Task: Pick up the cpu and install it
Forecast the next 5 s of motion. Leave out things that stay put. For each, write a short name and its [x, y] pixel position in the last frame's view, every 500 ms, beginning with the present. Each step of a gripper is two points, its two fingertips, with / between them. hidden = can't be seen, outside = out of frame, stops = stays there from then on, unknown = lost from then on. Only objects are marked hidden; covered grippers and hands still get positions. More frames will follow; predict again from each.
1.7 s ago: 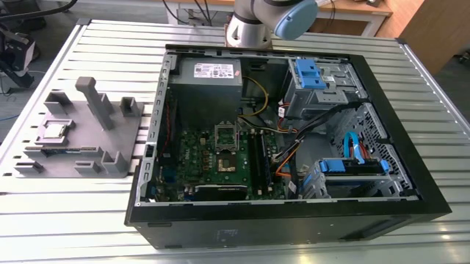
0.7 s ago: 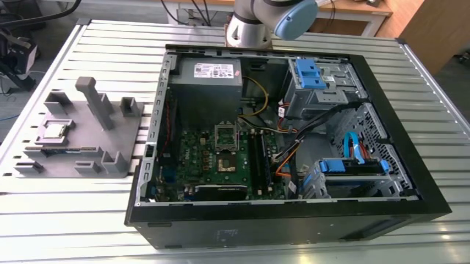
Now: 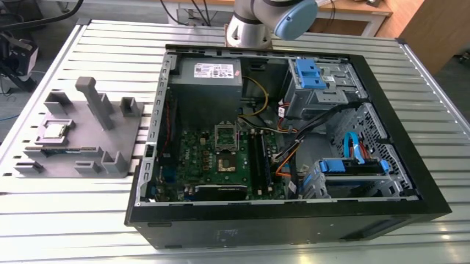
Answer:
gripper: [34, 107]/[34, 107] [35, 108]/[35, 108] [36, 109]/[35, 109] [37, 112]/[36, 112] [37, 114]/[36, 114] [37, 116]/[36, 116] [37, 117]/[37, 118] [38, 120]/[38, 120] [41, 123]/[40, 123] [43, 126]/[42, 126] [43, 127]/[43, 127]

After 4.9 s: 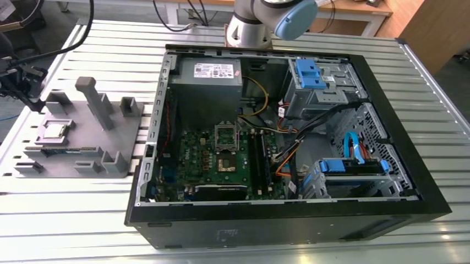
gripper: [43, 127]/[43, 127] [43, 127]/[43, 127] [39, 128]/[39, 128] [39, 128]/[39, 128] [41, 131]/[41, 131] [44, 135]/[43, 135] [46, 136]/[46, 136] [48, 138]/[48, 138] stops

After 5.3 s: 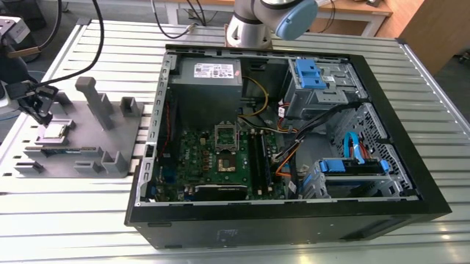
gripper: [50, 140]/[49, 140] [54, 140]/[45, 140] [58, 140]/[40, 140] [61, 139]/[37, 139] [62, 141]/[38, 141] [64, 143]/[41, 143] [66, 144]/[42, 145] [67, 146]/[43, 147] stops

